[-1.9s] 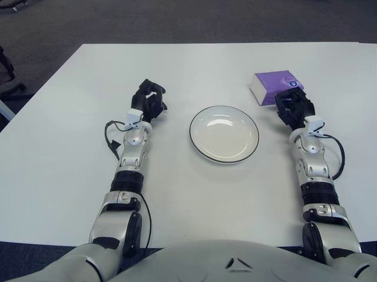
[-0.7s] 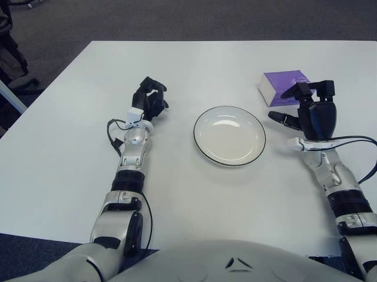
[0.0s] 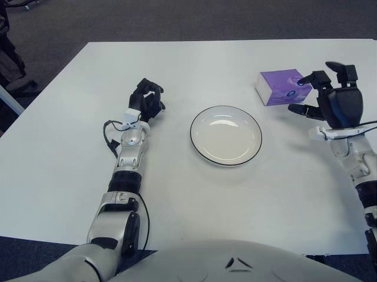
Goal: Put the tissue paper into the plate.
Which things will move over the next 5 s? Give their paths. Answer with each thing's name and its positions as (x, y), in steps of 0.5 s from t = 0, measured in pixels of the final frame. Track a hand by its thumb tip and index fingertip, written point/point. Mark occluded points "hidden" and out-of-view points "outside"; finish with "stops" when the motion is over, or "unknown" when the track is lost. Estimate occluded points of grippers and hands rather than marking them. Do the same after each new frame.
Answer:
right robot hand: (289, 107)/(298, 83) (292, 106)/(298, 69) (291, 105)/(291, 68) (287, 100)/(286, 65) (282, 97)/(282, 65) (276, 98)/(276, 67) (270, 98)/(270, 69) (268, 98)/(270, 68) (268, 101)/(272, 72) (274, 105)/(276, 79) (277, 105)/(280, 79)

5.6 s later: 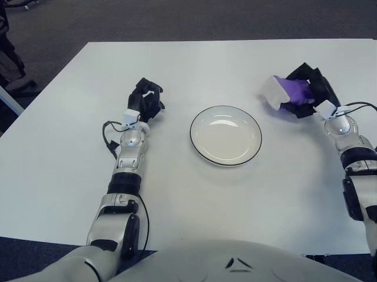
purple tissue pack: (289, 92) (278, 83) (266, 78) (249, 91) (232, 103) (231, 113) (231, 118) (229, 123) (226, 135) stops
right robot hand: (281, 104)/(285, 80) (272, 98)/(275, 69) (262, 97)/(263, 63) (250, 110)/(243, 79) (238, 123)/(224, 94) (237, 132)/(220, 104) (236, 138)/(219, 109) (236, 139)/(217, 107) (242, 135)/(210, 93) (252, 130)/(221, 81) (262, 119)/(241, 68)

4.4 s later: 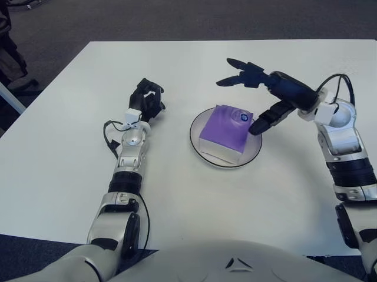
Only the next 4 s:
right robot hand: (250, 132)/(217, 83) (263, 122)/(237, 69) (260, 106)/(257, 63) (272, 92)/(279, 58) (288, 87)/(289, 71) (290, 87)/(290, 81) (279, 92)/(279, 87) (274, 96)/(275, 91) (276, 99)/(277, 94)

